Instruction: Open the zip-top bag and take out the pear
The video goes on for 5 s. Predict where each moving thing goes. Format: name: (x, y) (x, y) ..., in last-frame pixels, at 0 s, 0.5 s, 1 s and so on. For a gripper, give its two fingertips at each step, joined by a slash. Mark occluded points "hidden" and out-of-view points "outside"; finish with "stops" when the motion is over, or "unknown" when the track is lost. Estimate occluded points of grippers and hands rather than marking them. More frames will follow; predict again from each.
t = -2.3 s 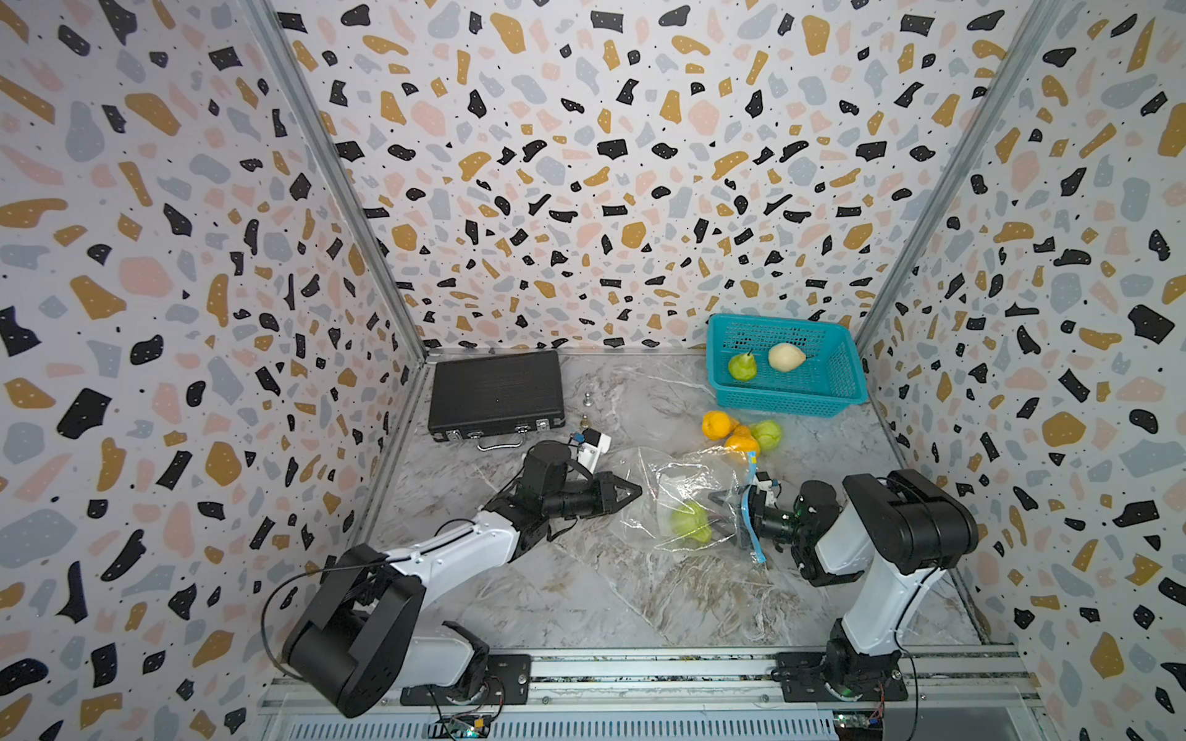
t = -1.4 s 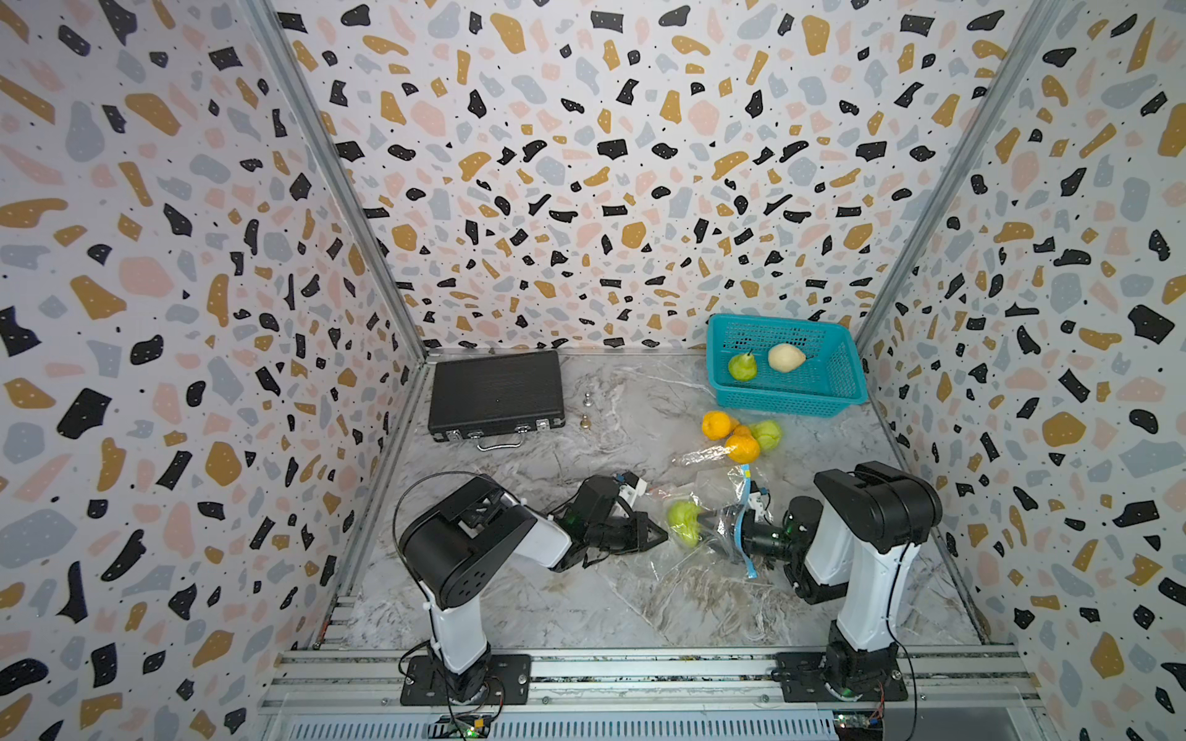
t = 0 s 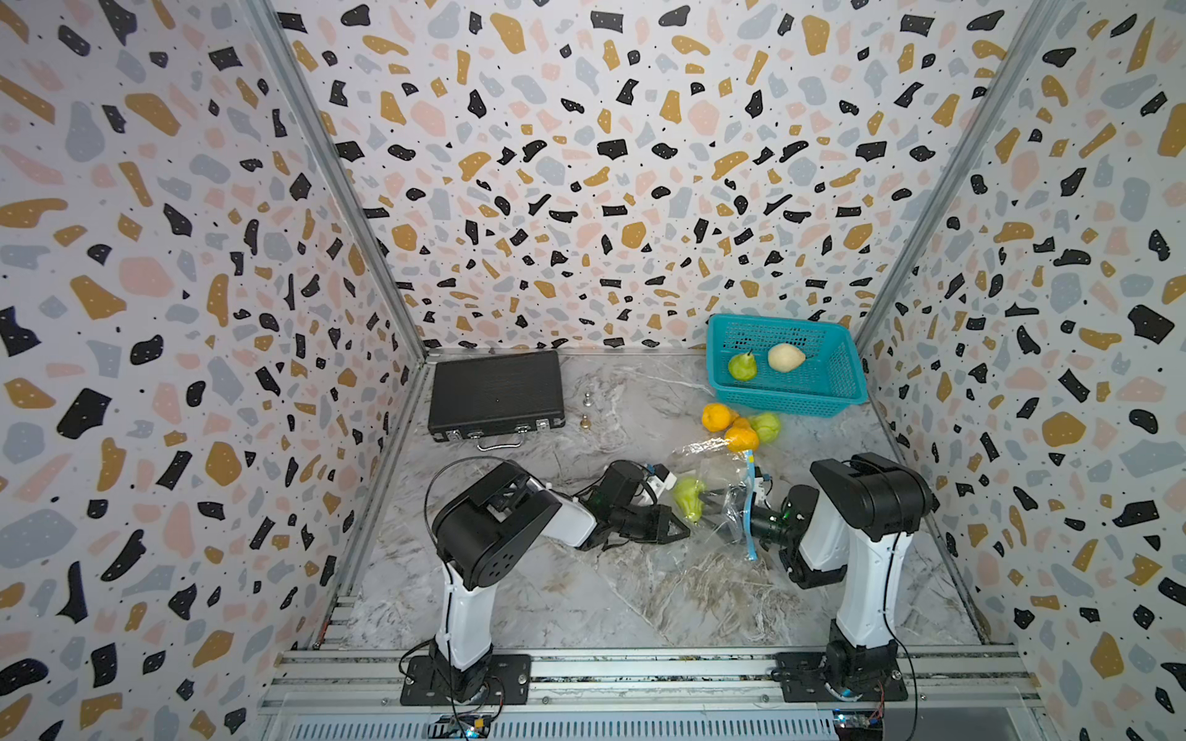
clear bag with blue zipper: (708, 511) (700, 517) (693, 517) (699, 517) (705, 517) (699, 518) (698, 519) (702, 523) (700, 528) (690, 531) (691, 545)
green pear: (688, 498) (678, 508) (676, 508) (681, 509) (685, 504) (681, 503) (680, 510) (691, 516) (700, 524) (709, 530) (740, 516)
left gripper: (689, 530)/(689, 534) (663, 506)/(663, 509) (632, 461)/(632, 465) (660, 504)/(658, 509) (682, 519)/(680, 525) (665, 489)/(664, 493) (661, 493)/(659, 498) (672, 501)/(670, 506) (670, 503)/(669, 509) (640, 502)/(638, 506) (604, 498)/(602, 502)
right gripper: (700, 493)/(706, 519) (695, 495)/(702, 521) (693, 496)/(702, 519) (694, 496)/(704, 519) (696, 495)/(704, 519) (695, 496)/(703, 519) (696, 496)/(704, 519) (698, 496)/(708, 520) (702, 503)/(715, 526) (713, 510)/(724, 530) (730, 495)/(753, 518)

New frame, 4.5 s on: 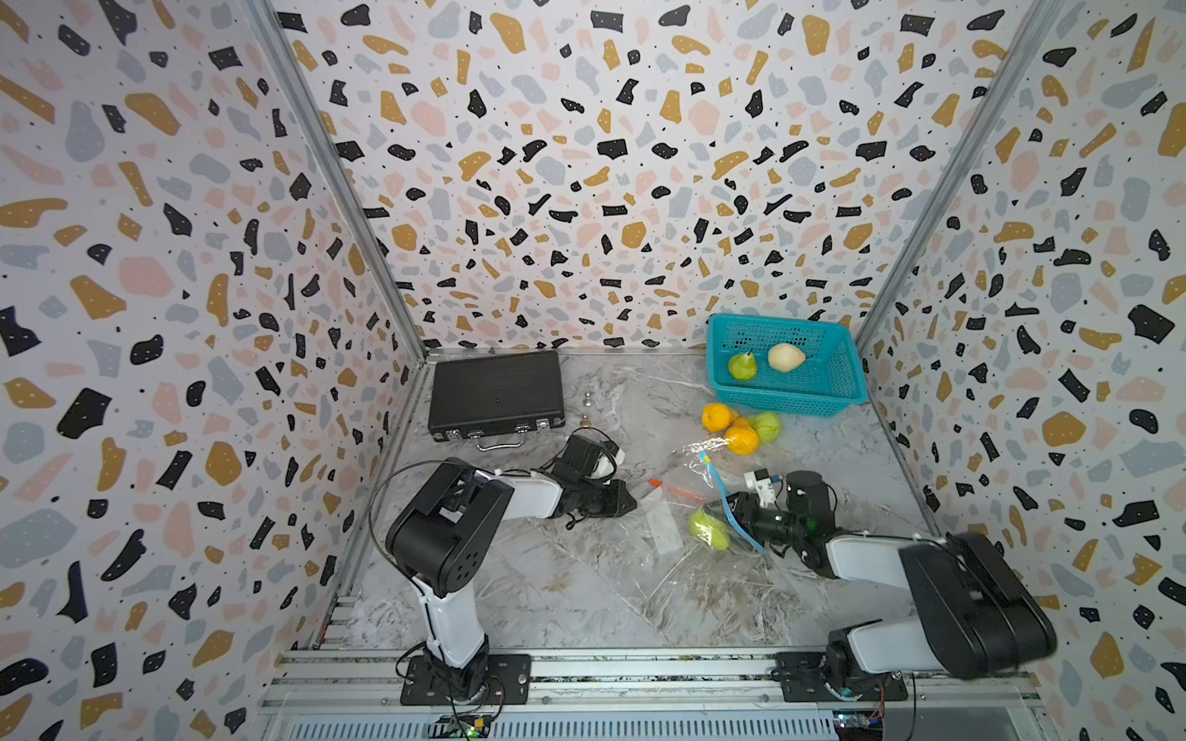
clear bag with blue zipper: (689, 532) (691, 546) (691, 549) (693, 548) (683, 538) (618, 495) (610, 489) stops
green pear: (710, 530) (742, 515) (770, 469) (791, 377) (762, 360) stops
round green pear: (767, 426) (767, 426) (767, 426) (767, 426) (767, 426) (767, 426) (767, 426) (761, 431) (745, 470) (751, 481) (751, 490)
orange fruit: (741, 437) (741, 437) (741, 437) (741, 437) (741, 437) (741, 437) (741, 437) (730, 437) (717, 442) (714, 451) (710, 460)
orange fruit: (717, 417) (717, 417) (717, 417) (717, 417) (717, 417) (717, 417) (717, 417) (712, 415) (716, 428) (716, 438) (712, 447)
left gripper: (637, 502)/(636, 506) (601, 498)/(599, 502) (613, 488)/(612, 492) (671, 519)/(669, 522) (637, 516)/(635, 521) (575, 497)/(574, 503) (583, 440)/(575, 465) (631, 454)/(608, 485) (692, 462)/(690, 495) (718, 470)/(714, 496) (734, 474)/(727, 495)
right gripper: (713, 509)/(725, 530) (732, 494)/(755, 517) (757, 448)/(784, 470) (785, 355)/(805, 377) (776, 354)/(795, 376) (770, 467)/(795, 487) (755, 490)/(774, 508) (752, 468)/(758, 476) (752, 447)/(754, 453) stops

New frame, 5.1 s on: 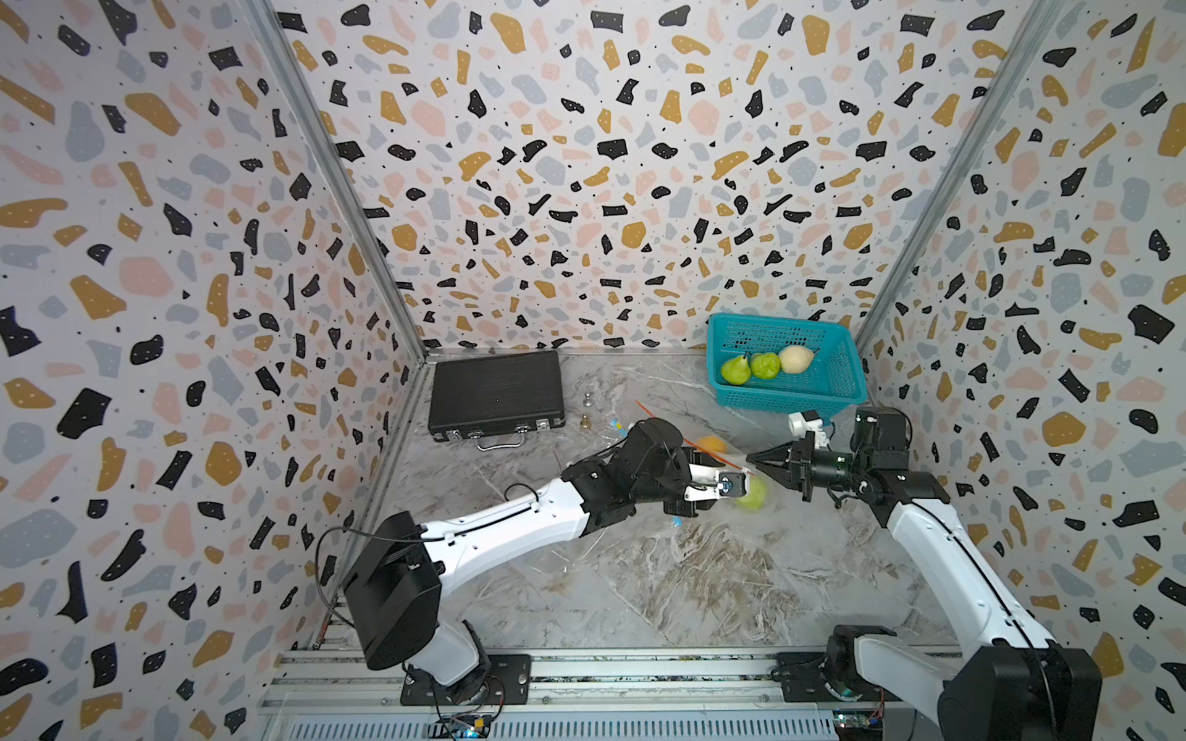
clear bag with blue zipper: (610, 489) (610, 489) (610, 489) (610, 489) (596, 501) (580, 504) stops
clear bag with orange zipper: (712, 467) (712, 476) (712, 480) (710, 483) (695, 489) stops
round green pear: (751, 491) (747, 496) (746, 500) (746, 502) (726, 523) (718, 535) (722, 526) stops
orange fruit: (710, 461) (710, 471) (712, 475) (712, 480) (689, 496) (682, 506) stops
orange fruit: (712, 448) (706, 459) (703, 466) (698, 474) (676, 503) (668, 512) (669, 508) (672, 514) stops
left gripper: (736, 474)/(728, 495) (739, 472)/(730, 491) (739, 468)/(730, 486) (739, 463)/(731, 479) (704, 441)/(698, 449) (696, 444)/(692, 452) (697, 445)/(693, 454) (697, 445)/(693, 454) (695, 430)/(696, 455) (705, 427)/(708, 454) (715, 427)/(716, 444)
right gripper: (747, 456)/(749, 461) (743, 458)/(745, 461) (744, 456)/(746, 461) (746, 456)/(748, 461) (754, 431)/(755, 438) (737, 438)/(734, 454) (724, 444)/(720, 459) (721, 440)/(721, 447) stops

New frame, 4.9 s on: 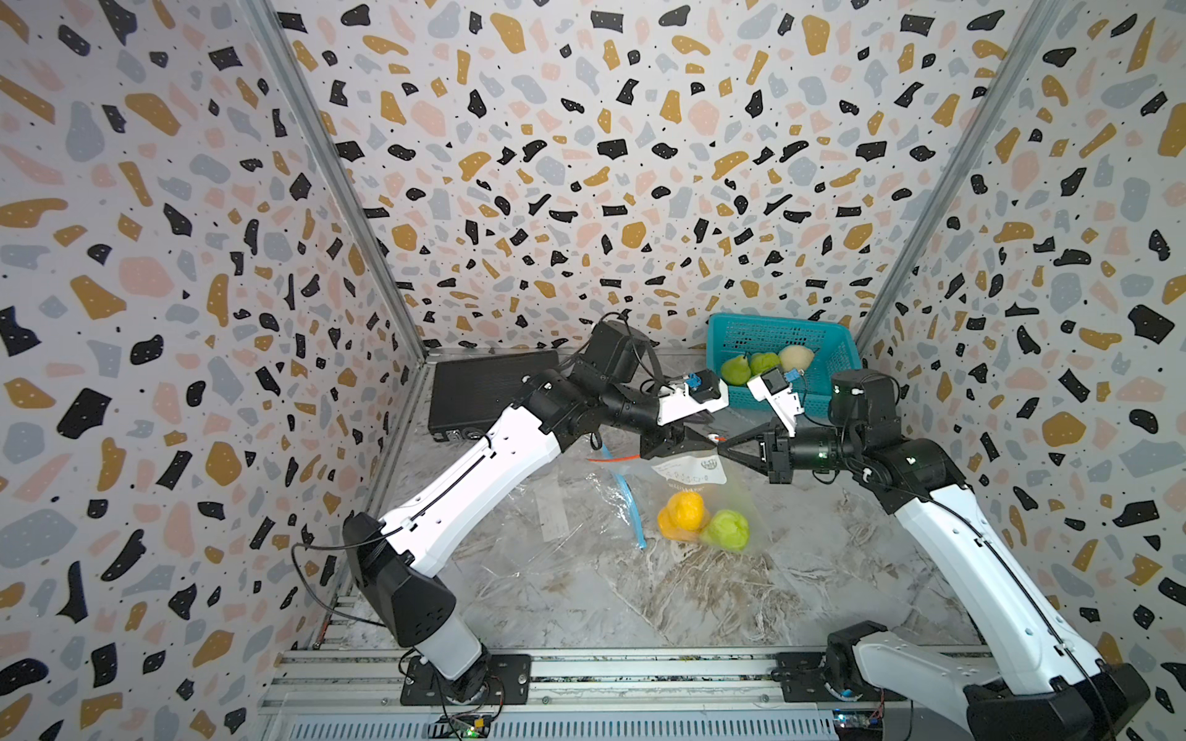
clear bag with orange zipper: (689, 496) (689, 496) (689, 498) (692, 498) (704, 489) (716, 469) (713, 463) (709, 453) (706, 430) (695, 455) (697, 490)
round green pear: (728, 530) (728, 530) (728, 530) (733, 527) (743, 509) (748, 496) (746, 500) (743, 499) (735, 472) (722, 489) (717, 513)
orange fruit: (688, 509) (688, 509) (688, 511) (690, 513) (700, 500) (710, 478) (710, 478) (709, 473) (703, 449) (696, 466) (694, 489)
orange fruit: (673, 521) (673, 521) (673, 522) (675, 526) (687, 514) (697, 491) (696, 491) (694, 486) (691, 462) (695, 474) (700, 492)
left gripper: (713, 426)/(715, 445) (719, 432)/(717, 441) (719, 433)/(717, 439) (718, 434)/(716, 439) (705, 436)/(701, 441) (673, 435)/(669, 441) (646, 427)/(643, 433) (625, 416)/(623, 421) (630, 393)/(627, 398) (631, 399)/(628, 405) (632, 429)/(630, 434)
right gripper: (717, 445)/(717, 448) (717, 445)/(717, 448) (717, 445)/(717, 448) (718, 444)/(718, 447) (727, 430)/(727, 433) (743, 414)/(743, 418) (742, 413)/(742, 416) (738, 407)/(738, 411) (725, 388)/(725, 391) (713, 419)/(713, 422) (718, 463)/(718, 467)

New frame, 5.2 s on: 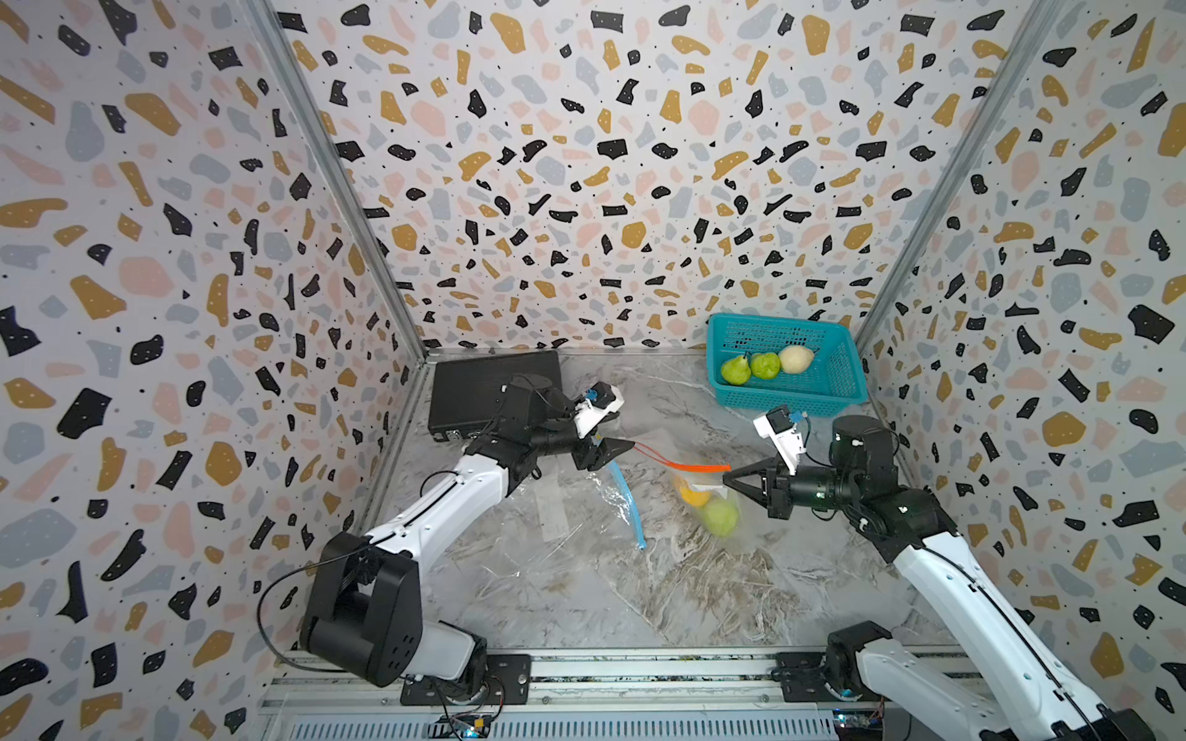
left gripper: (634, 443)/(632, 446) (636, 441)/(634, 445) (646, 451)/(642, 455) (646, 458)/(642, 462) (643, 456)/(641, 464) (643, 449)/(647, 469) (645, 446)/(649, 467) (656, 443)/(659, 460) (670, 443)/(670, 456) stops

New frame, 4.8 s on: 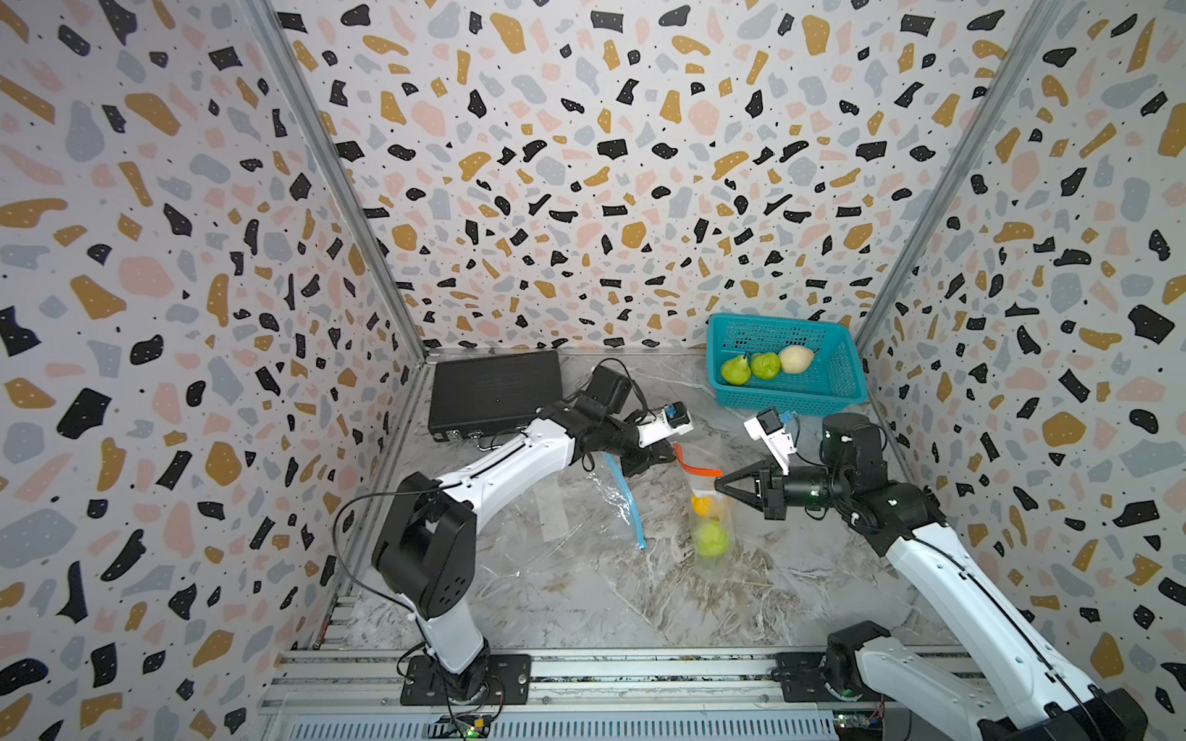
clear bag with blue zipper: (576, 504) (576, 504) (576, 504) (576, 504) (575, 504) (563, 508) (545, 514) (534, 517) stops
clear bag with orange zipper: (704, 506) (708, 506) (708, 509) (708, 512) (705, 501) (660, 456) (646, 461) (639, 466) (642, 473) stops
round green pear: (712, 537) (717, 537) (713, 541) (713, 544) (716, 527) (696, 461) (672, 470) (658, 480) stops
orange fruit: (704, 502) (706, 504) (706, 508) (706, 509) (699, 499) (659, 469) (637, 471) (625, 474) (625, 480) stops
orange fruit: (710, 506) (713, 506) (715, 509) (717, 511) (709, 503) (652, 485) (623, 473) (607, 466) (612, 469) stops
left gripper: (676, 446)/(674, 458) (669, 437)/(667, 443) (673, 456)/(673, 463) (684, 470)/(682, 476) (676, 470)/(673, 479) (627, 423)/(629, 440) (616, 453)/(625, 472) (607, 468)/(617, 493) (604, 464)/(612, 489) (612, 467)/(615, 486) (623, 471)/(618, 481)
right gripper: (713, 482)/(713, 485) (713, 482)/(713, 485) (713, 482)/(713, 485) (710, 479)/(710, 483) (694, 451)/(694, 454) (668, 386)/(668, 390) (671, 417)/(671, 422) (673, 438)/(673, 444) stops

